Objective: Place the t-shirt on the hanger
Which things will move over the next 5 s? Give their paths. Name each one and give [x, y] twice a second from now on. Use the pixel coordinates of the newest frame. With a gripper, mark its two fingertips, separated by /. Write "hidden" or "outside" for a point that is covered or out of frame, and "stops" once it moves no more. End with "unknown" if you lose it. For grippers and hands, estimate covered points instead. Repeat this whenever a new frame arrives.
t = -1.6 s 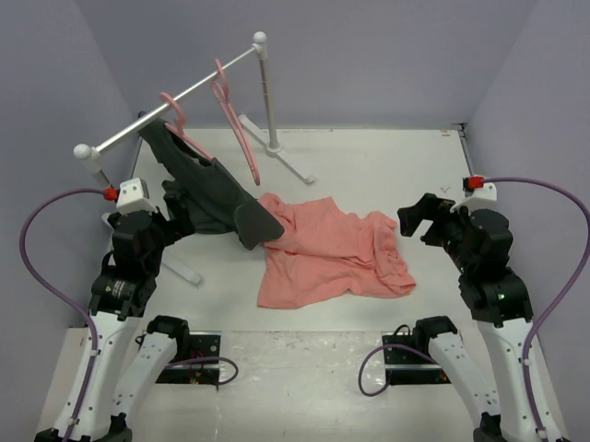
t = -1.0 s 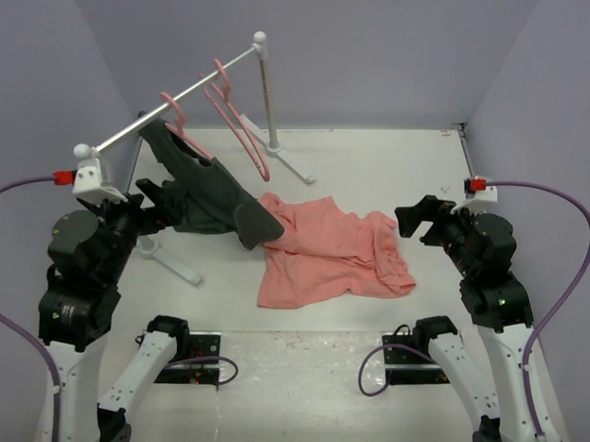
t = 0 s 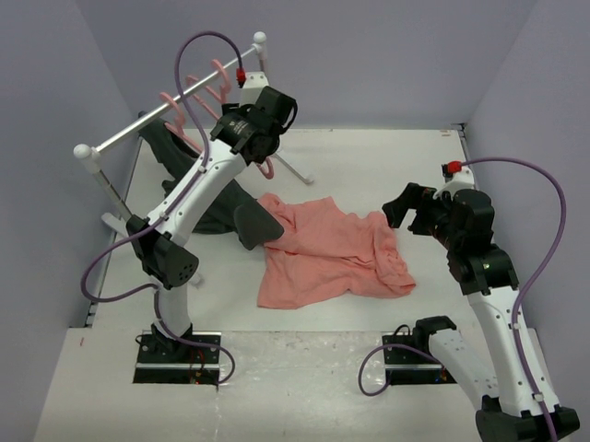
pink plastic hanger: [230, 122] [238, 121] [246, 123] [256, 137] [267, 151] [287, 160] [313, 172] [321, 179] [299, 167] [282, 160] [280, 171]
salmon pink t-shirt: [329, 254] [329, 254] [329, 254] [329, 254] [329, 254] [329, 254] [329, 254] [330, 253] [333, 250] [350, 241] [362, 250]
robot's left gripper: [232, 139]/[258, 136] [247, 144]/[253, 144] [249, 142]/[249, 142] [243, 142]/[243, 142] [263, 175]/[263, 175] [288, 208]/[288, 208] [291, 196]/[291, 196] [292, 214]/[292, 214] [263, 210]/[263, 210] [249, 207]/[249, 207] [250, 215]/[250, 215]
robot's right gripper: [385, 205]/[417, 209] [382, 205]/[413, 208] [382, 205]/[413, 208] [382, 205]/[413, 208] [377, 206]/[408, 210] [368, 222]/[395, 228] [364, 225]/[393, 232] [379, 237]/[386, 239] [398, 185]/[398, 185] [470, 195]/[470, 196] [406, 218]/[425, 225]

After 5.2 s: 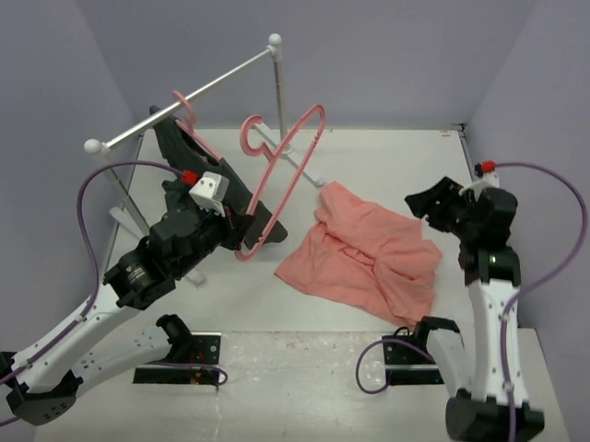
pink plastic hanger: [279, 176] [290, 188] [289, 191] [283, 189] [277, 188] [272, 187] [273, 189] [274, 190] [275, 193] [278, 197] [281, 200]
salmon pink t-shirt: [368, 255] [368, 255] [360, 258] [349, 263] [337, 268] [326, 273] stops
robot's left gripper: [253, 216]/[253, 216] [264, 224]/[264, 224] [259, 225]/[259, 225] [238, 218]/[238, 218] [242, 224]/[242, 224] [245, 227]/[245, 227] [248, 227]/[248, 227] [249, 228]/[249, 228] [252, 229]/[252, 229] [252, 231]/[252, 231] [255, 235]/[255, 235]
robot's right gripper: [407, 198]/[423, 206] [362, 222]/[379, 224] [345, 209]/[345, 209] [288, 264]/[292, 263] [314, 222]/[331, 224] [322, 226]/[327, 227] [322, 228]/[323, 227] [319, 316]/[334, 313] [338, 267]/[352, 267] [337, 277]/[344, 277] [366, 259]/[367, 259]

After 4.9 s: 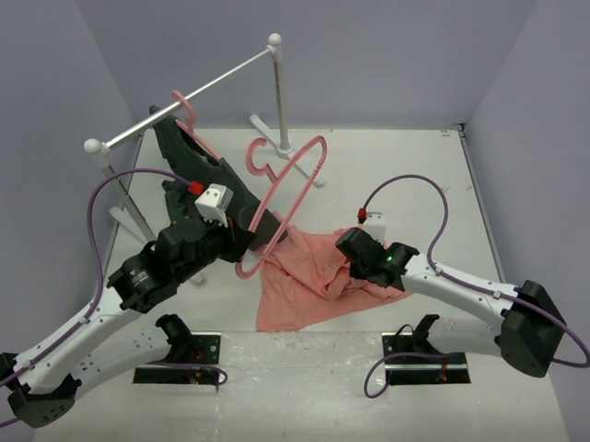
pink plastic hanger: [280, 200] [287, 204] [294, 208] [304, 215] [319, 236] [325, 247] [324, 249] [319, 253] [261, 207] [253, 192] [292, 212]
salmon pink t-shirt: [324, 275] [324, 275] [325, 274] [327, 274] [334, 270] [345, 265] [359, 260] stops
robot's left gripper: [254, 234]/[254, 234] [262, 239]/[262, 239] [264, 241]/[264, 241] [269, 244]/[269, 244] [279, 268]/[279, 268] [282, 281]/[282, 281] [281, 279]/[281, 279] [268, 282]/[268, 282] [217, 233]/[217, 233] [228, 233]/[228, 233] [262, 249]/[262, 249]
robot's right gripper: [358, 266]/[359, 266] [379, 245]/[386, 246] [363, 246]/[373, 247] [368, 254]/[369, 254] [387, 218]/[388, 218] [405, 200]/[406, 200] [389, 182]/[389, 182] [380, 188]/[383, 188] [366, 191]/[391, 198] [353, 202]/[370, 203] [383, 206]/[383, 206]

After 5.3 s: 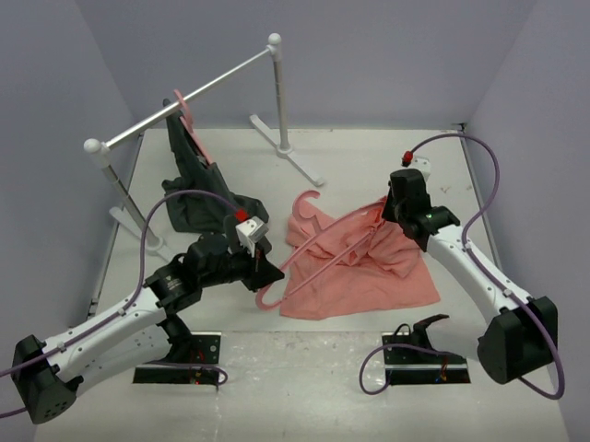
pink plastic hanger: [322, 247] [331, 243] [337, 239] [338, 241] [336, 237] [335, 235] [335, 231] [334, 229] [330, 226] [332, 226] [339, 235]
robot's left gripper: [283, 274]/[283, 274] [295, 271]/[295, 271] [299, 271]/[299, 271] [307, 281]/[307, 281] [300, 267]/[300, 267] [297, 265]/[297, 265] [294, 256]/[294, 256] [293, 253]/[293, 253] [286, 248]/[286, 248] [294, 246]/[294, 246] [302, 257]/[302, 257]
robot's right gripper: [390, 207]/[391, 207] [388, 201]/[389, 201] [405, 171]/[406, 171] [405, 167]/[406, 167] [366, 177]/[366, 176] [376, 176]/[377, 175] [384, 182]/[385, 182] [391, 182]/[392, 182] [401, 176]/[402, 176] [384, 178]/[386, 177] [391, 194]/[404, 189]

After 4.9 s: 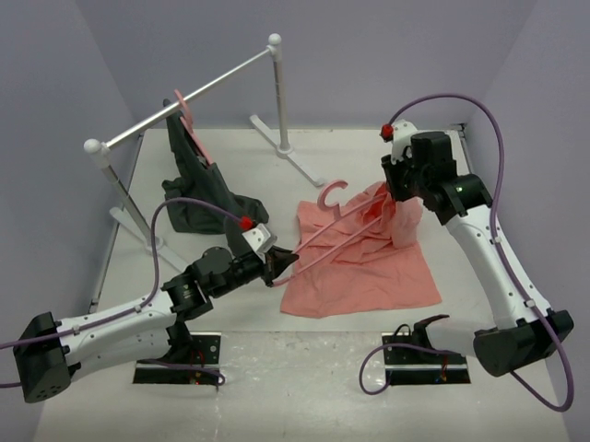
pink plastic hanger: [337, 233] [343, 242] [346, 242] [347, 241] [345, 238] [348, 241] [347, 235] [339, 226] [323, 213] [321, 224] [325, 235]
salmon pink t-shirt: [360, 256] [360, 258] [360, 258] [360, 258] [360, 257] [360, 256] [360, 256] [362, 254] [369, 246] stops
robot's left gripper: [297, 254]/[297, 254] [310, 261]/[310, 261] [313, 261]/[313, 261] [314, 260]/[314, 260] [314, 258]/[314, 258] [316, 259]/[316, 259] [316, 256]/[316, 256] [316, 250]/[316, 250] [307, 251]/[307, 251] [273, 238]/[273, 238] [294, 255]/[294, 255]
robot's right gripper: [388, 186]/[394, 183] [393, 202]/[417, 197] [385, 204]/[409, 203] [383, 219]/[398, 219] [393, 208]/[402, 207] [399, 190]/[405, 190] [396, 192]/[397, 192] [390, 192]/[391, 192] [376, 160]/[376, 160] [337, 167]/[338, 166] [347, 225]/[347, 225]

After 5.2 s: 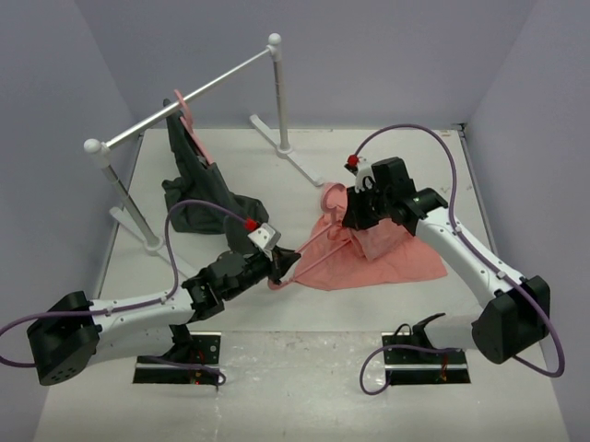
pink plastic hanger: [327, 238] [326, 229] [325, 222] [327, 221] [326, 219] [329, 220] [333, 222] [335, 223] [335, 224] [336, 222] [336, 218]
robot's left gripper: [299, 253]/[299, 253] [302, 244]/[302, 244] [301, 233]/[301, 233] [301, 231]/[301, 231] [300, 231]/[300, 231] [299, 231]/[299, 231] [304, 235]/[304, 235] [307, 238]/[307, 238] [308, 239]/[308, 239] [309, 237]/[309, 237] [307, 225]/[307, 225]
robot's right gripper: [344, 224]/[344, 223] [354, 222]/[385, 215] [359, 249]/[382, 240] [379, 237]/[379, 237] [363, 246]/[379, 239] [379, 234]/[380, 234] [422, 182]/[422, 181] [407, 152]/[429, 141] [372, 189]/[403, 186] [378, 205]/[378, 205] [350, 186]/[350, 186]

